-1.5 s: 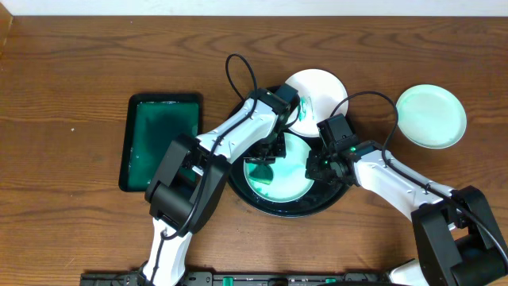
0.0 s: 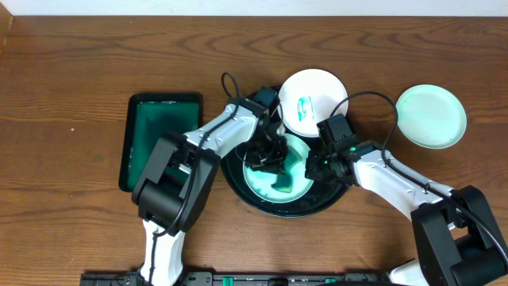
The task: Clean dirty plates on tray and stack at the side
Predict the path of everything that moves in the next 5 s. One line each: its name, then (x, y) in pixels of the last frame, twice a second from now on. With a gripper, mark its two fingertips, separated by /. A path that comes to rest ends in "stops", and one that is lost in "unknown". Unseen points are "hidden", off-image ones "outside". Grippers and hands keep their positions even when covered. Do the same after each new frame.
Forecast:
green sponge: (286, 171) (271, 169) (257, 167) (279, 167) (297, 167) (277, 170) (255, 168) (220, 148) (182, 139) (170, 143) (170, 143)
mint green plate: (278, 168) (275, 167) (273, 166) (274, 166) (275, 166) (275, 166) (275, 166) (275, 167) (282, 165) (295, 153) (306, 135)
robot's left gripper: (279, 173)/(280, 173) (250, 170)/(252, 170) (253, 164)/(255, 164) (286, 160)/(287, 160) (300, 167)/(302, 167) (279, 182)/(281, 182) (248, 168)/(250, 168) (225, 137)/(228, 137) (165, 132)/(167, 131) (165, 140)/(167, 139) (165, 140)/(167, 139)
robot's right gripper: (312, 172)/(312, 172) (310, 173)/(310, 173) (307, 174)/(307, 174) (308, 174)/(308, 174) (308, 174)/(308, 174) (308, 174)/(308, 174) (308, 174)/(308, 174) (308, 174)/(308, 174) (317, 159)/(317, 159) (326, 147)/(326, 147) (331, 129)/(331, 129)

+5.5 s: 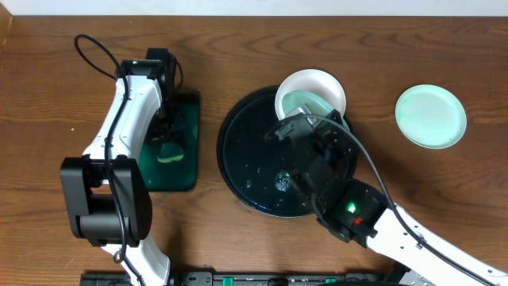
mint green plate: (316, 118) (329, 124) (337, 127) (323, 121) (311, 133) (338, 110) (381, 109) (424, 118) (431, 117) stops
robot's right gripper: (334, 113)/(334, 113) (337, 114)/(337, 114) (342, 112)/(342, 112) (336, 110)/(336, 110) (331, 127)/(331, 127) (365, 119)/(365, 119) (467, 138)/(467, 138) (461, 149)/(461, 149) (440, 123)/(451, 139) (441, 98)/(474, 124) (358, 105)/(388, 112)

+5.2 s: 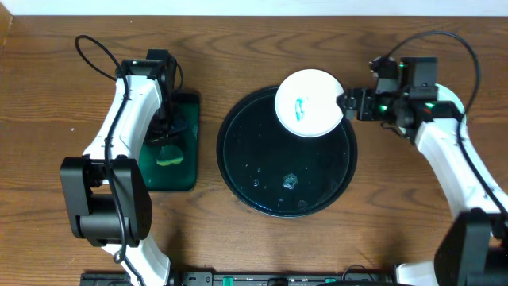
green sponge: (171, 146) (171, 146) (171, 147) (171, 147) (173, 147) (186, 144) (202, 135) (225, 132) (266, 150) (272, 157) (293, 170)
white plate: (310, 102) (310, 102) (303, 105) (298, 125) (286, 147) (280, 152) (280, 153) (280, 153) (280, 153) (282, 156) (284, 160)
robot's left gripper: (165, 142)/(167, 142) (165, 142)/(167, 142) (165, 143)/(167, 143) (165, 144)/(167, 143) (169, 142)/(170, 141) (173, 149)/(175, 149) (171, 134)/(173, 134) (230, 126)/(232, 126) (260, 151)/(262, 151) (275, 159)/(277, 159) (298, 170)/(299, 170)
robot's right gripper: (337, 100)/(367, 100) (326, 99)/(345, 99) (329, 102)/(331, 102) (326, 115)/(326, 115) (315, 143)/(315, 143) (311, 146)/(311, 146) (311, 147)/(311, 147) (311, 146)/(311, 146) (311, 146)/(311, 146) stops

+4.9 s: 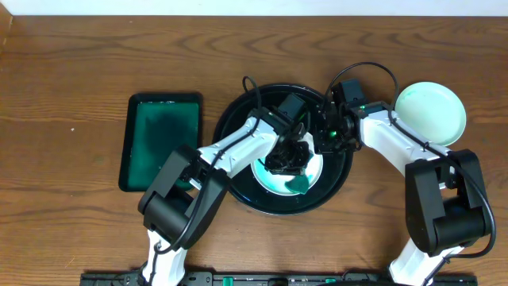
green sponge: (299, 172) (268, 158) (252, 149) (282, 150) (294, 167) (301, 164) (284, 157) (267, 150) (246, 144) (220, 141) (208, 139)
white plate: (287, 161) (276, 154) (269, 150) (281, 153) (283, 154) (283, 155) (281, 153) (279, 152) (278, 150) (278, 149) (272, 145)
round black tray: (283, 149) (279, 149) (277, 149) (278, 149) (278, 149) (279, 149) (276, 148) (274, 146) stops
robot's left gripper: (301, 172)/(303, 172) (252, 151)/(254, 151) (251, 148)/(252, 148) (284, 150)/(285, 150) (296, 169)/(297, 169) (302, 163)/(304, 162) (281, 140)/(283, 140) (252, 142)/(254, 141) (244, 147)/(246, 146) (215, 138)/(217, 138) (204, 136)/(206, 135)
robot's right gripper: (316, 148)/(316, 148) (311, 148)/(311, 148) (306, 148)/(306, 148) (314, 146)/(314, 146) (314, 147)/(314, 147) (315, 147)/(315, 147) (314, 148)/(314, 148) (311, 149)/(311, 149) (311, 143)/(311, 143) (304, 139)/(315, 139) (301, 136)/(301, 136)

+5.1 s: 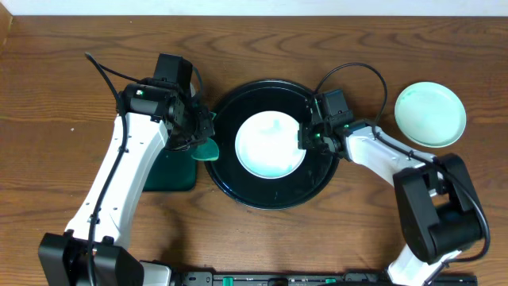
green sponge: (206, 138) (199, 142) (175, 146) (165, 148) (163, 150) stops
white plate: (271, 145) (294, 118) (292, 113) (295, 111) (302, 110) (308, 110) (304, 110) (296, 116) (323, 123) (413, 126) (435, 127)
robot's left gripper: (202, 136)/(204, 135) (195, 138)/(197, 138) (172, 142)/(173, 141) (153, 144)/(155, 143) stops
robot's right gripper: (302, 135)/(302, 135) (330, 109)/(330, 109) (329, 93)/(329, 93) (308, 91)/(308, 91) (313, 90)/(313, 90) (309, 94)/(309, 94) (312, 93)/(312, 93) (306, 119)/(306, 119) (348, 110)/(348, 110) (446, 148)/(446, 148) (458, 157)/(458, 157)

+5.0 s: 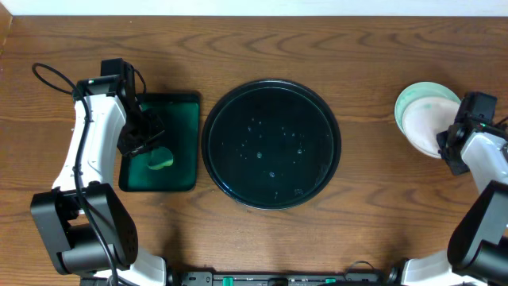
white plate: (435, 127) (430, 114) stops
robot's left gripper: (154, 146)/(156, 145) (154, 146)/(156, 145) (156, 141)/(158, 140) (153, 148)/(173, 138) (147, 133)/(172, 123) (151, 123)/(185, 118) (123, 192)/(166, 193) (111, 237)/(155, 242) (116, 250)/(159, 253) (118, 260)/(161, 263) (118, 260)/(161, 263)
robot's right gripper: (458, 157)/(458, 157) (439, 122)/(449, 140) (412, 107)/(433, 127) (360, 110)/(388, 121) (347, 104)/(387, 108) (370, 100)/(420, 92) (376, 122)/(428, 112) (374, 138)/(423, 131) (373, 146)/(422, 139) stops

